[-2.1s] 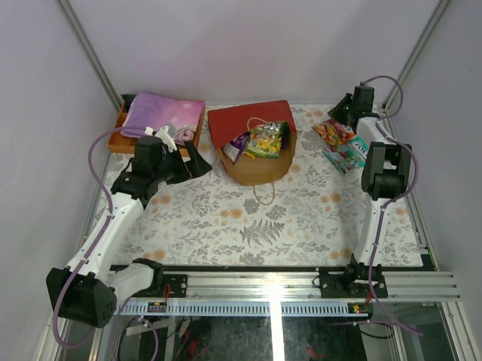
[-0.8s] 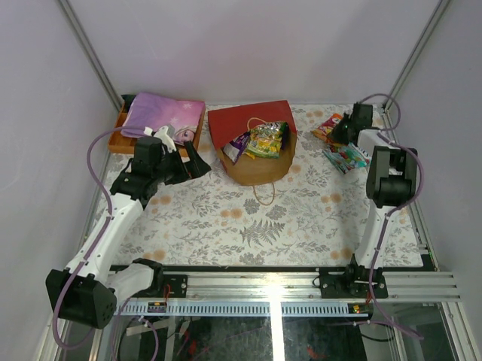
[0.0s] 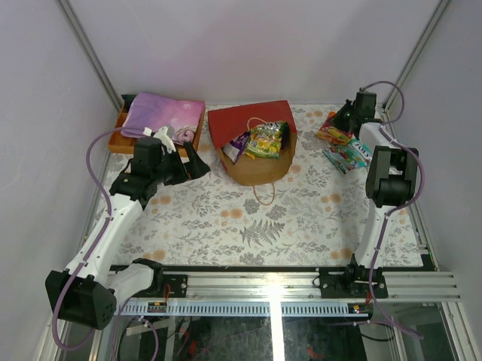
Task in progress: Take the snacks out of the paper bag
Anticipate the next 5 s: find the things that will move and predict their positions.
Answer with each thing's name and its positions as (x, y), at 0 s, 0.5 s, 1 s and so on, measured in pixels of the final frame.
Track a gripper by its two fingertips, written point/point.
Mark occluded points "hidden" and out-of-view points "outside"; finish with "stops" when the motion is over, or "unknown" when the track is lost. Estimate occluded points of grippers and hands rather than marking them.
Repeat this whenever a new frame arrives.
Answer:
robot's left gripper: (188, 174)/(210, 168) (188, 175)/(210, 169) (188, 176)/(210, 170) (187, 177)/(209, 171) (187, 177)/(209, 171) (187, 177)/(209, 171) (189, 180)/(211, 174) stops
robot's right gripper: (328, 120)/(328, 120) (325, 143)/(325, 143) (327, 136)/(327, 136) (328, 132)/(328, 132) (326, 144)/(326, 144) (329, 135)/(337, 141) (330, 132)/(342, 133) (327, 143)/(337, 140) (329, 142)/(335, 141) (327, 140)/(327, 140) (318, 127)/(318, 127)

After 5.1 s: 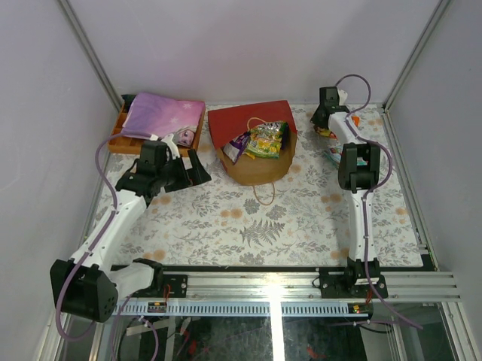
orange candy packet: (337, 126) (340, 125) (343, 124) (344, 124) (345, 122) stops
teal candy packet: (348, 155) (348, 155) (348, 155) (349, 153) (350, 149) (351, 146) stops
purple and white snack packet: (237, 145) (237, 145) (237, 145) (237, 145) (237, 145) (237, 145) (237, 145) (237, 145) (236, 143) (236, 146) (245, 158)
robot's left gripper: (189, 183)/(211, 177) (188, 184)/(210, 178) (189, 186)/(210, 181) (187, 188)/(209, 182) (186, 189)/(208, 183) (185, 189)/(208, 182) (186, 192)/(208, 186) (184, 192)/(207, 186) (181, 191)/(203, 186) (177, 190)/(201, 185) (178, 180)/(202, 175)
robot's right gripper: (317, 122)/(317, 122) (316, 107)/(333, 116) (341, 147)/(361, 161) (335, 165)/(352, 178) (332, 149)/(344, 160) (314, 150)/(331, 161) (250, 185)/(269, 185) (238, 154)/(252, 157) (234, 144)/(242, 146) (238, 152)/(238, 152) (244, 151)/(244, 151)

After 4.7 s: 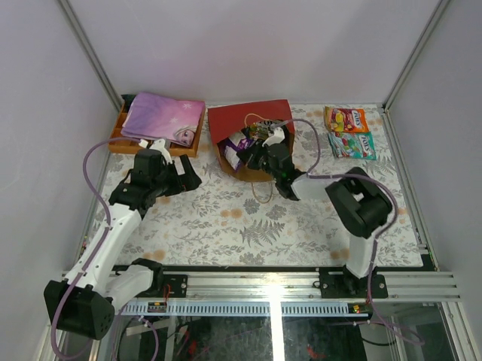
purple and white snack packet: (236, 150) (253, 165) (289, 157) (320, 152) (325, 146) (314, 134) (312, 138) stops
robot's left gripper: (177, 185)/(201, 180) (180, 179)/(203, 172) (182, 180)/(204, 173) (181, 188)/(204, 181) (182, 195)/(204, 188) (185, 197)/(207, 192) (184, 197)/(206, 192) (182, 197)/(204, 191) (166, 198)/(189, 188) (151, 197)/(172, 183) (180, 200)/(202, 193)
robot's right gripper: (238, 153)/(238, 153) (254, 168)/(254, 168) (295, 163)/(295, 163) (329, 154)/(329, 154) (323, 148)/(323, 148) (313, 145)/(313, 145) (310, 152)/(310, 152) (312, 148)/(312, 148) (309, 137)/(317, 151) (314, 128)/(328, 141) (265, 157)/(286, 156)

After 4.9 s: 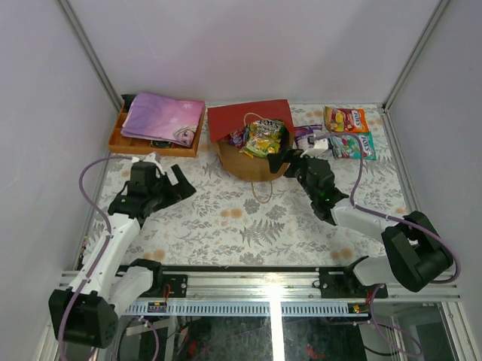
robot's right gripper: (269, 154)/(290, 154) (247, 161)/(270, 157) (240, 164)/(262, 158) (232, 164)/(254, 158) (234, 163)/(254, 161) (239, 158)/(257, 152) (235, 148)/(252, 141) (241, 148)/(254, 142) (250, 146)/(250, 146) (251, 149)/(253, 148) (241, 152)/(260, 144)

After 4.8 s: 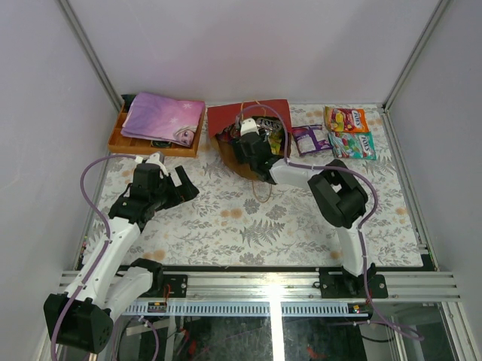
robot's right gripper: (242, 151)/(260, 144) (242, 150)/(261, 141) (245, 146)/(263, 137) (247, 148)/(263, 139) (256, 144)/(256, 144) (252, 151)/(261, 146) (246, 153)/(255, 148) (244, 147)/(251, 143) (243, 151)/(252, 146) (243, 154)/(252, 148) (249, 151)/(249, 151)

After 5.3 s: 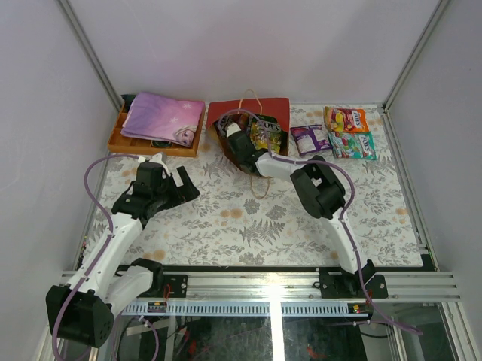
green and yellow candy packet: (265, 135) (264, 149) (263, 162) (256, 175) (249, 187) (283, 180) (339, 179) (341, 190) (342, 184) (344, 177) (343, 183)
robot's right gripper: (248, 154)/(248, 154) (249, 165)/(249, 165) (243, 177)/(243, 177) (237, 185)/(237, 185) (245, 174)/(245, 174) (291, 161)/(291, 161) (356, 155)/(356, 155) (335, 169)/(335, 169) (339, 154)/(339, 154) (362, 157)/(362, 157) (313, 157)/(333, 165)

